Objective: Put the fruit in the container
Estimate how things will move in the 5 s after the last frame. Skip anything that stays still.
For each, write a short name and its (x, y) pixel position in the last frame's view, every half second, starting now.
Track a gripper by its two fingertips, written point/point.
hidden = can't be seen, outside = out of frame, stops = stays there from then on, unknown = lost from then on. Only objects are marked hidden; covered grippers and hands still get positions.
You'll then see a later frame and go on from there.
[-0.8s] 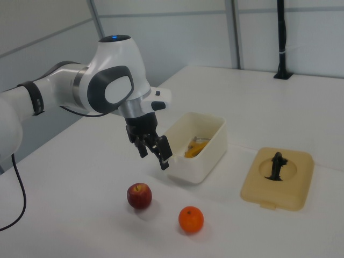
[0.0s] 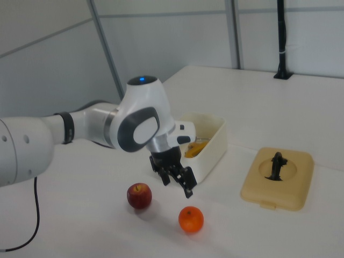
orange: (191, 219) (190, 211) (190, 202) (190, 193) (191, 183) (192, 173) (192, 163) stops
red apple: (139, 196) (139, 196) (139, 196) (139, 196) (139, 196) (139, 196) (139, 196) (139, 196) (139, 196) (142, 198) (146, 188)
gripper: (190, 196)/(169, 185) (199, 216)/(178, 207) (200, 222)/(183, 215) (197, 198)/(181, 191) (180, 148)/(167, 138) (187, 148)/(179, 136) (178, 144)/(165, 131) (144, 170)/(128, 162) (137, 192)/(121, 186) (146, 196)/(130, 189) (153, 199)/(137, 193)

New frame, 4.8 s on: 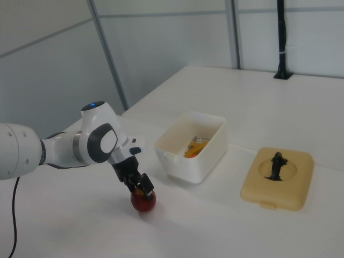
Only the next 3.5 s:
red apple: (143, 199) (151, 174) (159, 150) (168, 136) (180, 136) (191, 136) (192, 138) (184, 141)
gripper: (151, 199)/(135, 192) (153, 197)/(139, 191) (158, 152)/(145, 141) (180, 147)/(170, 134) (182, 138)/(172, 123) (161, 154)/(143, 145) (163, 155)/(144, 148) unknown

